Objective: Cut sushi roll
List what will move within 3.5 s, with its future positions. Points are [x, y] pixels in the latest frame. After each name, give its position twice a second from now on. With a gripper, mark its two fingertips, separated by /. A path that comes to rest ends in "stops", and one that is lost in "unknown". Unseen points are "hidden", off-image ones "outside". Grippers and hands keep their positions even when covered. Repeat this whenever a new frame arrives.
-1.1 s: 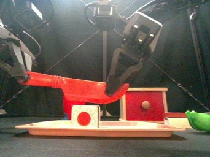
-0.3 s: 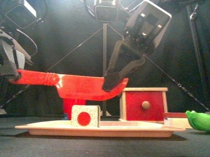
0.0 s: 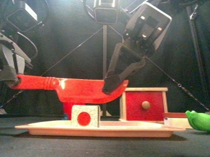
red toy knife: [74, 89] [75, 91] [75, 91] [77, 92] [77, 92] [76, 101] [75, 109] [75, 114]
left gripper: [14, 85]/[20, 82] [15, 87]/[20, 84] [14, 89]/[20, 86] [17, 90]/[22, 87] [18, 90]/[23, 87] [16, 98]/[21, 94] [13, 105]/[19, 101] [12, 109]/[18, 105]
right gripper: [106, 93]/[104, 91] [106, 96]/[104, 93] [106, 95]/[104, 92] [107, 96]/[105, 93] [107, 96]/[105, 93] [108, 106]/[106, 103] [108, 115]/[106, 112] [109, 121]/[107, 117]

